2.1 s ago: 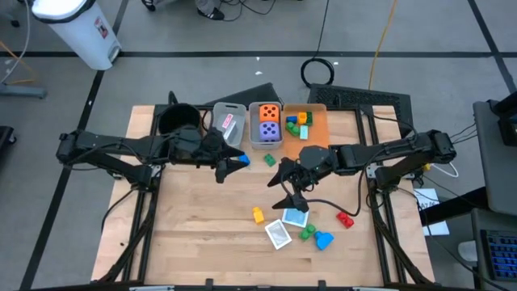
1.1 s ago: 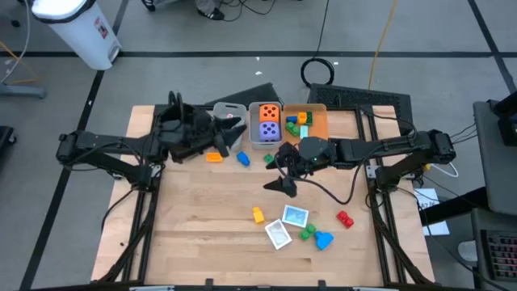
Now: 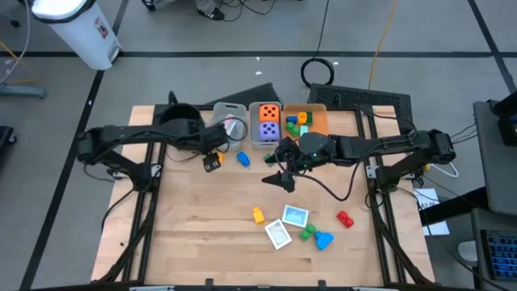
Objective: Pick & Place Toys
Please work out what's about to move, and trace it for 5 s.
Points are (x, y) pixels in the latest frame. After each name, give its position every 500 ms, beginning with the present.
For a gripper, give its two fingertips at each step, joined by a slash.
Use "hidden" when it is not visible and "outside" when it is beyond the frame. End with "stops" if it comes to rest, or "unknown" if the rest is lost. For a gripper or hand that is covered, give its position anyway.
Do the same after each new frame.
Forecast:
long yellow toy brick: (214, 157) (214, 157) hidden hidden hidden hidden hidden hidden (214, 157) (214, 159) (216, 174)
robot's left gripper: (209, 143)/(215, 155) (209, 150)/(213, 163) (211, 154)/(215, 166) (214, 157)/(217, 169) (205, 156)/(213, 167) (203, 159)/(215, 164) (201, 163)/(215, 164) (201, 152)/(214, 151) (202, 152)/(215, 151) (205, 157)/(218, 158) (209, 176)/(221, 179)

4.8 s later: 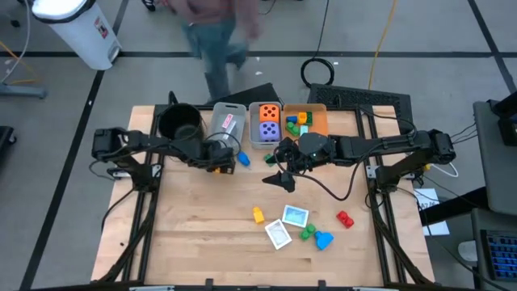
long yellow toy brick: (216, 167) (217, 184) (212, 179) (220, 180) (228, 180) (240, 177) (244, 176) stops
robot's left gripper: (208, 166)/(221, 168) (209, 177)/(221, 182) (205, 171)/(216, 177) (204, 177)/(215, 183) (218, 174)/(229, 180) (238, 167)/(246, 173) (232, 165)/(240, 173) (238, 168)/(245, 178) (236, 173)/(243, 183) (236, 173)/(243, 183) (238, 175)/(241, 180)
robot's right gripper: (263, 180)/(266, 163) (263, 180)/(266, 163) (262, 180)/(265, 162) (262, 179)/(265, 162) (263, 184)/(265, 166) (264, 188)/(266, 167) (266, 187)/(268, 166) (275, 174)/(280, 154) stops

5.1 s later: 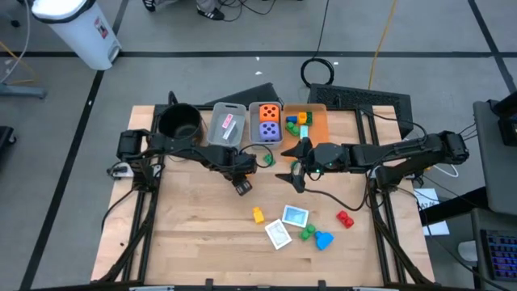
long yellow toy brick: (244, 175) (244, 175) (244, 175) (243, 175) (242, 173) hidden hidden (239, 169) (246, 173) (257, 173) (264, 171)
robot's left gripper: (238, 175)/(241, 179) (237, 176)/(239, 179) (237, 176)/(240, 180) (236, 175)/(240, 182) (229, 173)/(237, 183) (234, 173)/(241, 181) (235, 178)/(238, 181) (235, 175)/(236, 179) (244, 179)/(245, 183) (256, 180)/(256, 184) (260, 178)/(261, 183)
robot's right gripper: (275, 174)/(281, 155) (275, 174)/(281, 155) (275, 174)/(281, 155) (275, 174)/(281, 155) (275, 174)/(281, 155) (275, 174)/(281, 155) (275, 174)/(281, 156) (274, 174)/(280, 155) (263, 173)/(265, 156) (261, 178)/(259, 162) (260, 179)/(258, 165)

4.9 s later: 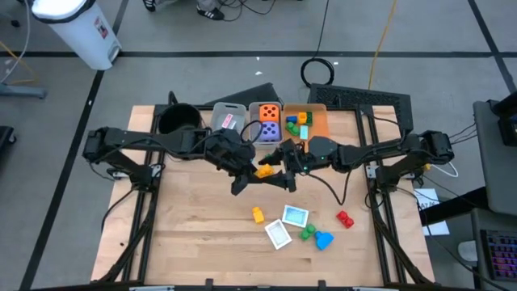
long yellow toy brick: (264, 171) (262, 171) (262, 170) (264, 166) (273, 152) (282, 137) (290, 131) (296, 130) (302, 129) (296, 128) (296, 140)
robot's left gripper: (261, 178)/(261, 182) (260, 178)/(260, 183) (260, 177)/(261, 183) (262, 171)/(263, 177) (262, 166)/(263, 174) (252, 146)/(252, 153) (234, 124)/(231, 132) (232, 128)/(230, 137) (239, 124)/(239, 133) (249, 120)/(250, 128) (250, 122)/(251, 129)
robot's right gripper: (260, 179)/(258, 164) (260, 177)/(259, 168) (260, 177)/(260, 174) (261, 172)/(261, 169) (268, 166)/(268, 163) (282, 145)/(282, 142) (288, 122)/(288, 120) (295, 125)/(298, 123) (300, 131)/(302, 129) (293, 129)/(295, 127) (293, 141)/(294, 139)

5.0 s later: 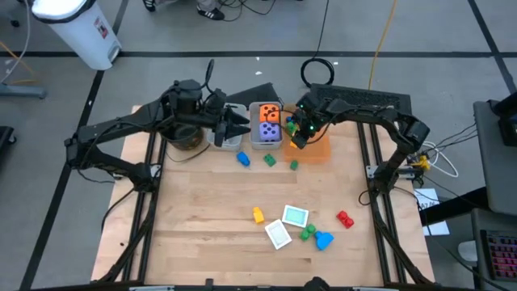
robot's left gripper: (250, 122)/(251, 129) (250, 122)/(251, 130) (250, 122)/(251, 130) (250, 122)/(251, 130) (250, 122)/(251, 129) (250, 121)/(251, 129) (239, 108)/(239, 116) (237, 117)/(235, 126) (231, 146)/(229, 157) (234, 144)/(231, 155) (252, 137)/(251, 147)
robot's right gripper: (293, 141)/(294, 139) (289, 144)/(291, 141) (287, 141)/(289, 138) (285, 138)/(288, 134) (287, 134)/(291, 127) (291, 114)/(296, 107) (294, 92)/(301, 86) (284, 122)/(287, 116) (276, 163)/(278, 154) (276, 165)/(277, 160) (283, 169)/(281, 163)

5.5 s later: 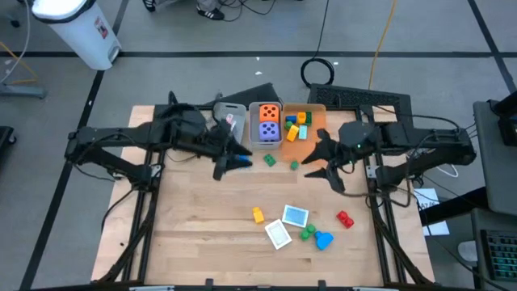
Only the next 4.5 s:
robot's left gripper: (253, 153)/(253, 163) (247, 189)/(249, 201) (251, 210)/(252, 221) (253, 206)/(251, 219) (256, 198)/(251, 211) (264, 209)/(257, 219) (259, 218)/(250, 227) (267, 218)/(257, 226) (264, 215)/(254, 222) (266, 212)/(257, 219)
robot's right gripper: (304, 176)/(302, 164) (321, 196)/(317, 185) (312, 201)/(309, 189) (315, 196)/(316, 186) (305, 200)/(305, 192) stops

